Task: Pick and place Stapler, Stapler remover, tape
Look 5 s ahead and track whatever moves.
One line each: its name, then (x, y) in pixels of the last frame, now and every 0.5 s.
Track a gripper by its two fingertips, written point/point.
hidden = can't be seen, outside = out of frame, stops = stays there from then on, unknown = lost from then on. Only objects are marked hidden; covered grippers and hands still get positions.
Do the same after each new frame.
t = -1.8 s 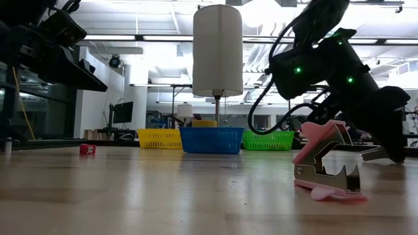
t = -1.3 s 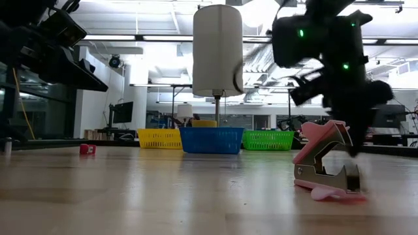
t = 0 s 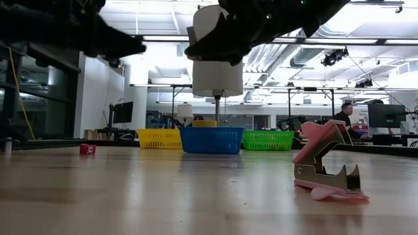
small grey stapler: (193, 40) (190, 31) (191, 31) (191, 31) (189, 36) (175, 59) (163, 88) (155, 113) (153, 125) hidden hidden
robot's left gripper: (145, 48)/(141, 44) (186, 31)/(183, 23) (197, 30)/(196, 22) (197, 28)/(197, 25) (196, 33)/(196, 30) (186, 55)/(188, 55) (166, 85)/(169, 85) (161, 110)/(164, 110) (159, 117)/(164, 117) (158, 116)/(167, 116) (170, 107)/(177, 103)
robot's right gripper: (188, 52)/(189, 55) (184, 42)/(185, 45) (185, 44)/(186, 48) (184, 42)/(185, 45) (184, 42)/(186, 47) (201, 66)/(204, 71) (223, 91)/(230, 93) (225, 92)/(232, 95) (225, 92)/(232, 95) (224, 92)/(232, 95) (235, 97)/(241, 102)

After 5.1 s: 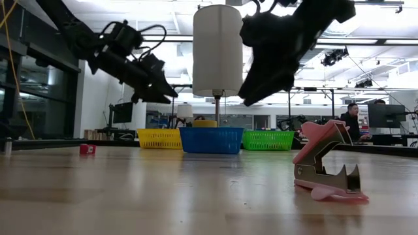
pink staple remover: (329, 162) (329, 162) (329, 162) (329, 162) (329, 162) (331, 162) (333, 162) (334, 162) (316, 150) (243, 100) (184, 88)
robot's left gripper: (171, 103)/(178, 98) (170, 88)/(172, 80) (170, 69)/(170, 62) (147, 57)/(142, 47) (125, 28)/(109, 9) (121, 22)/(103, 3) (122, 23)/(105, 5) stops
robot's right gripper: (239, 97)/(244, 104) (271, 103)/(276, 117) (284, 65)/(296, 97) (274, 30)/(296, 60) (280, 76)/(309, 93) (298, 142)/(328, 148) (304, 161)/(335, 167) (321, 180)/(341, 182) (309, 165)/(320, 169) (230, 105)/(239, 110) (172, 87)/(179, 87)

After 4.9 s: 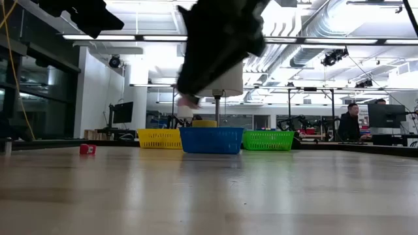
pink staple remover: (189, 93) (162, 69) (134, 44) (131, 32) (127, 19) (127, 17) (128, 17) (131, 19) (143, 49) (150, 80) (152, 100)
robot's left gripper: (122, 23)/(106, 6) (125, 21)/(108, 9) (132, 13)/(118, 6) (132, 14)/(118, 7) (132, 16)/(117, 10) (133, 13)/(120, 6) (129, 10)/(126, 9) (126, 9)/(124, 8) (135, 36)/(134, 36) (155, 96)/(156, 97) (158, 112)/(158, 112)
robot's right gripper: (185, 92)/(193, 93) (152, 78)/(156, 75) (136, 47)/(137, 46) (128, 41)/(129, 40) (126, 20)/(127, 19) (124, 16)/(126, 15) (125, 17)/(127, 17) (126, 20)/(131, 21) (158, 42)/(167, 40) (215, 73)/(225, 66) (228, 71)/(238, 62)

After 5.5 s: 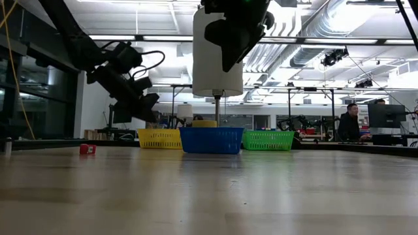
small red stapler: (88, 149) (88, 149) (88, 149) (88, 149) (88, 149) (88, 149) (102, 144) (117, 139) (171, 148) (184, 150) (185, 150)
robot's left gripper: (152, 121)/(155, 121) (150, 118)/(156, 117) (134, 117)/(132, 114) (108, 121)/(99, 123) (101, 130)/(83, 132) (95, 145)/(74, 146) (94, 153)/(76, 153) (86, 153)/(82, 153) (90, 153)/(80, 154) (145, 142)/(133, 145) (179, 133)/(168, 139)
robot's right gripper: (227, 71)/(237, 63) (229, 73)/(239, 64) (235, 75)/(242, 66) (260, 113)/(261, 100) (278, 128)/(276, 113) (282, 127)/(279, 113) (281, 127)/(279, 113) (281, 127)/(279, 114) (283, 128)/(280, 115) (280, 128)/(278, 115) (283, 140)/(281, 126)

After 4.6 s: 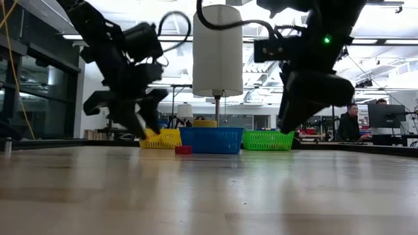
small red stapler: (184, 150) (185, 150) (187, 150) (187, 150) (186, 150) (186, 150) (185, 150) (185, 150) (186, 150) (190, 148) (195, 147)
robot's left gripper: (155, 137)/(143, 141) (180, 139)/(169, 147) (194, 145)/(185, 153) (191, 144)/(184, 153) (184, 151)/(176, 158) (181, 154)/(176, 159) (182, 153)/(178, 158) (181, 154)/(180, 157) stops
robot's right gripper: (283, 132)/(280, 118) (283, 140)/(280, 126) (281, 139)/(279, 126) (281, 140)/(279, 126) (280, 140)/(279, 126) (281, 141)/(279, 128) (280, 141)/(278, 128) (280, 141)/(278, 128) (280, 141)/(279, 128) (281, 142)/(279, 129) (238, 144)/(241, 136)

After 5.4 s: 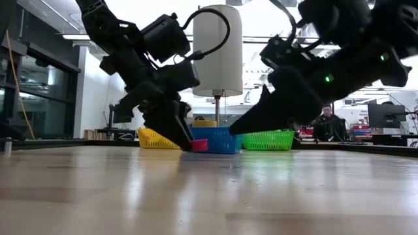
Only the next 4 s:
small red stapler: (198, 146) (206, 136) (206, 135) (206, 135) (207, 135) (207, 134) (211, 135) (219, 137) (227, 140)
robot's left gripper: (192, 151)/(190, 151) (204, 140)/(203, 141) (205, 140)/(203, 140) (205, 140)/(203, 140) (207, 138)/(205, 138) (208, 137)/(206, 138) (207, 137)/(206, 138) (209, 137)/(205, 137) (189, 152)/(184, 154)
robot's right gripper: (229, 131)/(236, 130) (214, 138)/(222, 131) (205, 135)/(211, 131) (206, 134)/(210, 132) (206, 134)/(210, 132) (207, 134)/(209, 133) (207, 134)/(209, 133) (207, 136)/(209, 135) (221, 146)/(223, 145)

